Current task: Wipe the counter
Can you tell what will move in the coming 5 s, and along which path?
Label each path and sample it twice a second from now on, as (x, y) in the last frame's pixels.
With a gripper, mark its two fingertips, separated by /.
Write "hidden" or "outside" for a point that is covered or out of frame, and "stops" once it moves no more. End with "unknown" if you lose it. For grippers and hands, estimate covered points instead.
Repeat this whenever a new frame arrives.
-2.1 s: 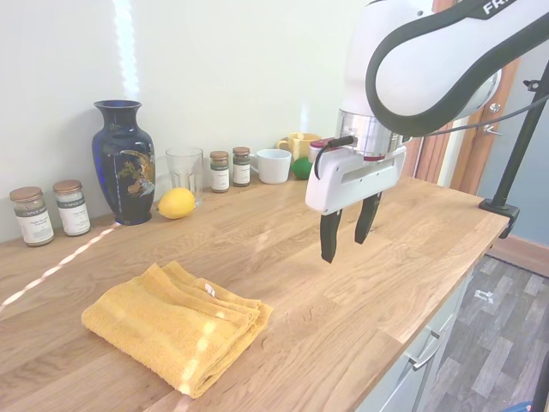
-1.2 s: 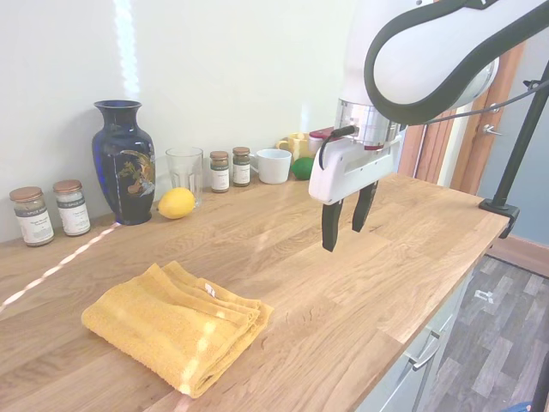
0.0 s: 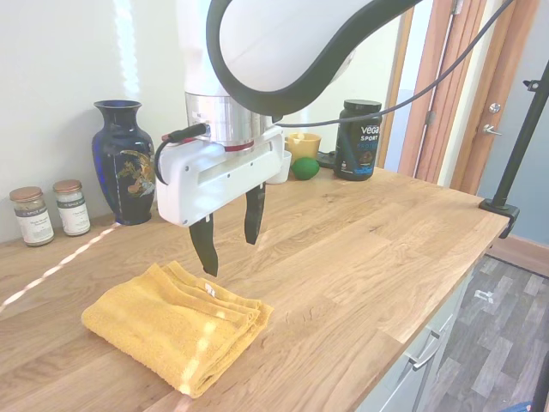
folded yellow towel: (178, 324) (178, 324) (178, 324) (178, 322) (178, 320) (191, 306) (197, 300) (199, 299) (239, 270) (296, 242) (337, 224)
robot gripper: (212, 274)/(251, 242) (176, 289)/(219, 254) (155, 311)/(200, 274) (151, 321)/(196, 284) (152, 322)/(196, 285) (167, 306)/(190, 281) (174, 299)/(187, 282) (178, 296)/(186, 282) (220, 267)/(227, 256) (278, 239)/(286, 229) (321, 219)/(328, 210)

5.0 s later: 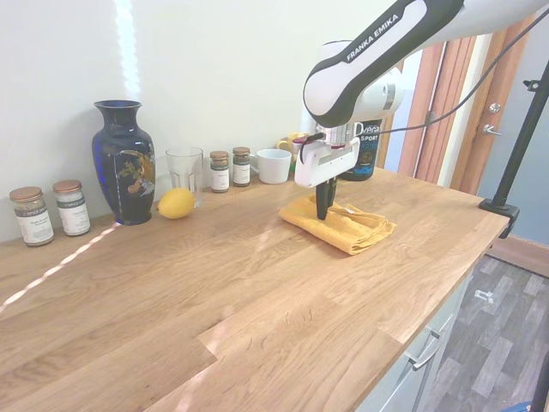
folded yellow towel: (337, 224) (367, 216) (389, 209) (393, 207) (359, 218) (315, 238) (272, 262) (207, 290) (174, 305) (169, 307) (166, 309)
robot gripper: (321, 219)/(328, 210) (350, 214)/(356, 205) (373, 207)/(379, 199) (377, 205)/(383, 197) (342, 216)/(348, 207) (296, 235)/(304, 225) (252, 258)/(261, 247) (185, 286)/(193, 273) (152, 299)/(161, 285) (146, 301)/(157, 285) (140, 306)/(166, 278)

